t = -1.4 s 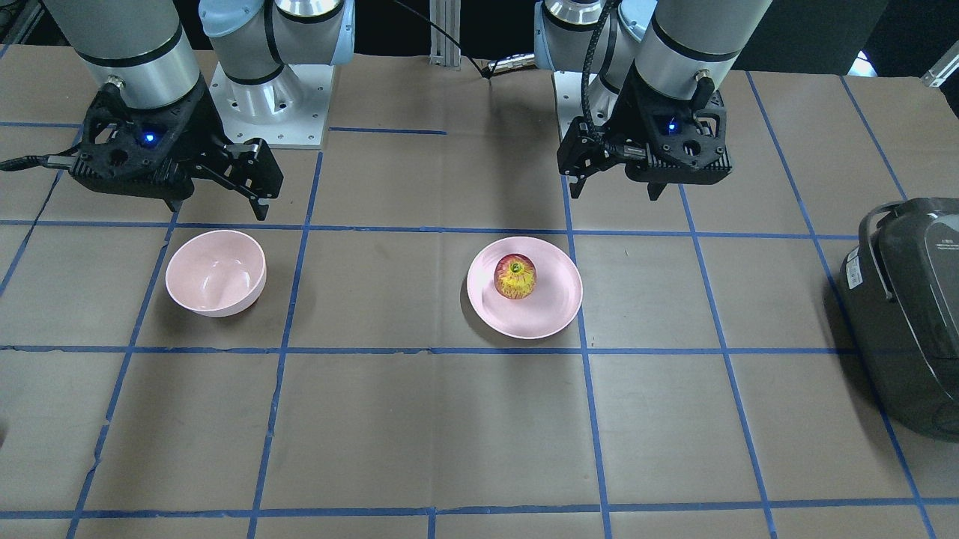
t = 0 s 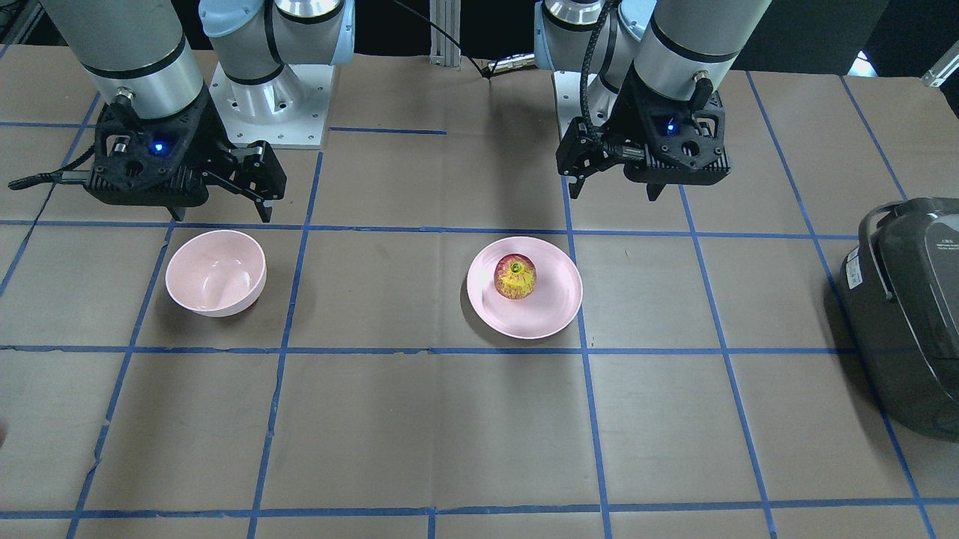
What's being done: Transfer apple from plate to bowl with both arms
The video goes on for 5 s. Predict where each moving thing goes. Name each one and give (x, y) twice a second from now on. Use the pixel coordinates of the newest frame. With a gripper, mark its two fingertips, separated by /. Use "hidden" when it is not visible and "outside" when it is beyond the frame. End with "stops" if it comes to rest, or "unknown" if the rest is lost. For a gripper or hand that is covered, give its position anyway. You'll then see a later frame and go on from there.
red-yellow apple: (515, 275) (515, 275) (515, 275) (515, 275) (515, 275) (515, 275) (515, 275) (515, 275) (515, 275) (487, 275) (453, 275)
pink bowl: (216, 273) (216, 273) (216, 273) (216, 273) (216, 273) (221, 273) (232, 275) (271, 279) (336, 286) (351, 288) (354, 290)
robot's left gripper: (646, 196)/(575, 194) (645, 196)/(574, 194) (639, 195)/(569, 193) (640, 195)/(570, 193) (636, 196)/(567, 195) (595, 204)/(530, 207) (565, 247)/(508, 250) (538, 273)/(487, 277) (531, 279)/(482, 279) (529, 280)/(491, 278) (512, 274)/(470, 277)
robot's right gripper: (265, 217)/(186, 215) (220, 234)/(147, 233) (188, 266)/(123, 268) (189, 272)/(133, 273) (196, 268)/(145, 269) (186, 267)/(166, 267) (183, 268)/(181, 267) (237, 273)/(235, 272) (302, 282)/(299, 282) (322, 288)/(312, 288) (304, 308)/(246, 305)

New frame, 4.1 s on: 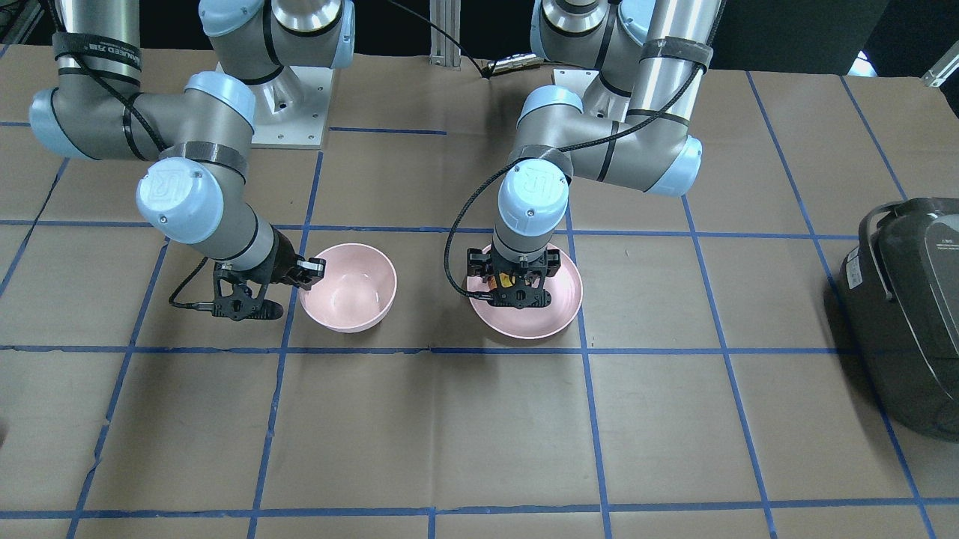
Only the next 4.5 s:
red-yellow apple: (515, 275) (481, 275) (447, 275) (417, 279) (393, 286) (369, 293) stops
robot's left gripper: (531, 278)/(483, 278) (530, 281)/(492, 279) (500, 272)/(458, 276) (403, 275)/(361, 284) (379, 273)/(339, 283) (389, 268)/(333, 277) (468, 240)/(405, 246) (591, 210)/(521, 210) (652, 196)/(579, 195) (659, 194)/(586, 194)
robot's right gripper: (307, 284)/(305, 284) (324, 290)/(308, 289) (295, 308)/(232, 305) (224, 255)/(143, 246) (190, 245)/(111, 231) (170, 245)/(92, 230) (184, 242)/(107, 229) (233, 234)/(156, 228) (257, 226)/(179, 222) (263, 225)/(185, 222)

